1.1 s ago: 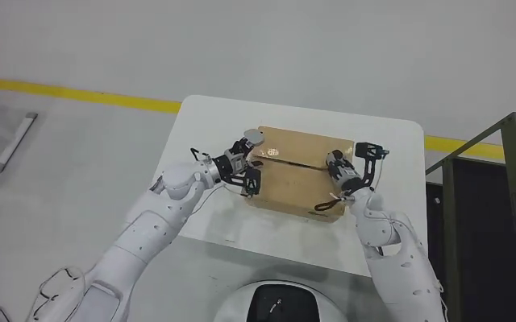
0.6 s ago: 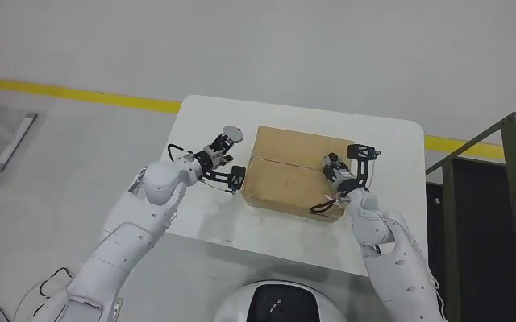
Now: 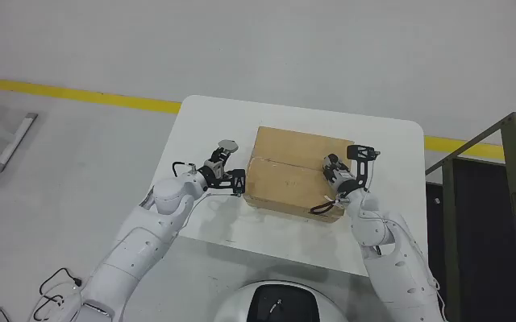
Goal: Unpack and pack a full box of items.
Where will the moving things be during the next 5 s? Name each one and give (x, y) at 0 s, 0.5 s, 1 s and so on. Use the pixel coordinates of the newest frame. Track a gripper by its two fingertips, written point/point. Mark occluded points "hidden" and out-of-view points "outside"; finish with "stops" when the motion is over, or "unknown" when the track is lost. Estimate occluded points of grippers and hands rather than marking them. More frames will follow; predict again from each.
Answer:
robot's left gripper: (233, 140)/(233, 174) (234, 136)/(236, 171) (232, 140)/(238, 174) (234, 135)/(242, 167) (230, 129)/(236, 145) (224, 113)/(241, 145) (227, 106)/(249, 141) (246, 104)/(270, 144) (263, 101)/(285, 143) (266, 101)/(287, 143) (230, 90)/(253, 127)
robot's right gripper: (323, 158)/(324, 158) (322, 158)/(323, 158) (322, 159)/(323, 159) (323, 159)/(323, 159) (321, 159)/(322, 159) (320, 159)/(320, 159) (319, 159)/(320, 159) (322, 158)/(322, 158) (325, 158)/(326, 158) (343, 150)/(343, 151) (334, 137)/(335, 137)

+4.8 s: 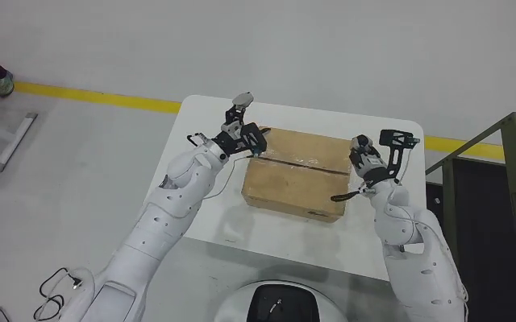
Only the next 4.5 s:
robot's left gripper: (247, 92)/(270, 132) (206, 94)/(220, 111) (198, 98)/(211, 113) (186, 91)/(217, 126) stops
robot's right gripper: (349, 138)/(353, 139) (304, 141)/(305, 141) (252, 151)/(253, 151) (260, 155)/(260, 155) (282, 154)/(282, 154) (312, 157)/(312, 157) (297, 140)/(297, 140) (269, 157)/(269, 157) (319, 155)/(319, 155) (375, 134)/(375, 134)

